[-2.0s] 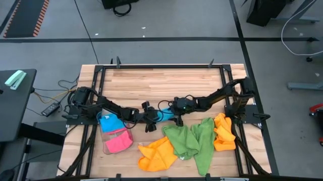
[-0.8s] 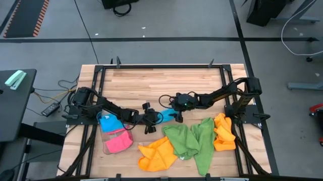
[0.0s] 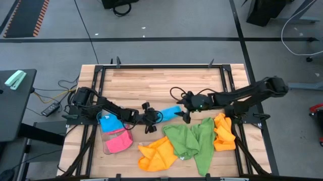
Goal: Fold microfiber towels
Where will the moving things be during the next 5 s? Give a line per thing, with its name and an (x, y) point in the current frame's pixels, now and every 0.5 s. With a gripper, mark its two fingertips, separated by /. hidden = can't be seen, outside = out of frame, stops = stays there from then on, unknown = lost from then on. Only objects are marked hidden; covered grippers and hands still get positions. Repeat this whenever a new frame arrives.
robot's left gripper: (158, 114)/(160, 118) (158, 116)/(159, 120) (158, 116)/(159, 120) (158, 117)/(159, 121) (157, 116)/(158, 120) (156, 122)/(156, 127) (153, 118)/(151, 125) (154, 120)/(151, 125) (153, 119)/(150, 123) (152, 117)/(149, 122) (155, 113)/(153, 118)
robot's right gripper: (174, 113)/(177, 103) (176, 114)/(179, 103) (174, 115)/(176, 104) (173, 115)/(176, 104) (173, 118)/(174, 107) (167, 121)/(168, 110) (167, 114)/(169, 105) (169, 116)/(170, 107) (169, 114)/(171, 105) stops

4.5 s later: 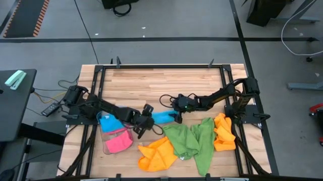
light blue microfiber towel: (164, 117) (164, 117) (164, 117) (165, 117) (165, 116) (166, 114) (166, 113) (166, 112) (167, 111) (167, 109) (167, 108)
robot's left gripper: (152, 117)/(149, 122) (155, 113)/(153, 118) (154, 108)/(154, 113) (156, 108)/(157, 115) (155, 113)/(156, 118) (154, 111)/(154, 112) (154, 111)/(154, 111) (154, 109)/(154, 109) (154, 105)/(154, 105) stops
robot's right gripper: (169, 115)/(171, 105) (170, 113)/(171, 104) (169, 109)/(170, 99) (174, 109)/(174, 99) (173, 110)/(173, 99) (173, 114)/(172, 103) (169, 113)/(168, 102) (169, 113)/(169, 103) (169, 113)/(169, 104) (168, 112)/(168, 103) (166, 111)/(167, 103)

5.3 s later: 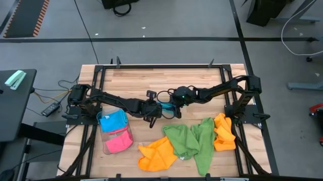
robot's left gripper: (156, 103)/(156, 103) (157, 104)/(157, 108) (162, 104)/(164, 112) (163, 105)/(164, 114) (159, 104)/(159, 111) (165, 103)/(166, 110) (168, 100)/(169, 112) (168, 100)/(168, 109) (167, 102)/(167, 111) (168, 104)/(168, 107) (167, 107)/(167, 107)
robot's right gripper: (166, 110)/(166, 105) (167, 106)/(167, 106) (167, 108)/(167, 108) (170, 108)/(170, 108) stops

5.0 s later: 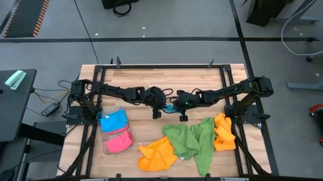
light blue microfiber towel: (168, 108) (168, 109) (164, 108) (164, 107) (164, 106) (164, 106) (165, 106) (164, 106) (157, 107) (150, 108) (137, 108)
robot's left gripper: (167, 107)/(167, 107) (166, 109)/(166, 110) (164, 102)/(164, 111) (163, 104)/(163, 113) (164, 101)/(165, 110) (167, 102)/(168, 111) (167, 101)/(168, 111) (166, 103)/(167, 107) (162, 108)/(162, 109) (146, 107)/(146, 107) (135, 107)/(135, 108)
robot's right gripper: (172, 109)/(172, 108) (172, 110)/(172, 110) (175, 105)/(175, 105) (174, 103)/(174, 103) (174, 104)/(174, 104) (174, 106)/(174, 105) (174, 106)/(174, 105) (174, 106)/(174, 105) (174, 111)/(174, 107) (180, 109)/(179, 104) (177, 105)/(177, 100)

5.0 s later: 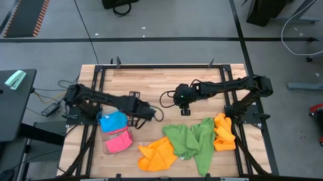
light blue microfiber towel: (137, 108) (131, 115) (126, 119) (123, 115) (122, 115) (119, 118) (116, 119) (115, 120) stops
robot's left gripper: (135, 107)/(135, 108) (129, 115)/(129, 116) (125, 120)/(124, 120) (115, 116)/(115, 116) (120, 120)/(120, 121) (115, 122)/(115, 122) (111, 121)/(111, 121) (110, 124)/(110, 124) (110, 122)/(112, 123) (105, 114)/(111, 117) (113, 123)/(116, 127)
robot's right gripper: (177, 105)/(177, 100) (176, 106)/(176, 101) (175, 109)/(176, 104) (175, 110)/(175, 105) (174, 110)/(174, 105) (174, 114)/(173, 109) (174, 114)/(173, 109) (174, 116)/(173, 111) stops

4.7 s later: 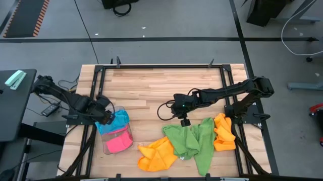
folded pink towel: (119, 141) (119, 141) (118, 141) (118, 141) (118, 141) (118, 141) (118, 141) (115, 142) (111, 144) stops
robot's left gripper: (106, 110)/(111, 114) (108, 128)/(111, 131) (104, 125)/(105, 127) (108, 120)/(109, 122) (120, 117)/(122, 120) (118, 117)/(119, 120) (110, 127)/(112, 129) (100, 127)/(101, 129) (100, 128)/(101, 129) (104, 123)/(104, 123) (100, 124)/(100, 124)

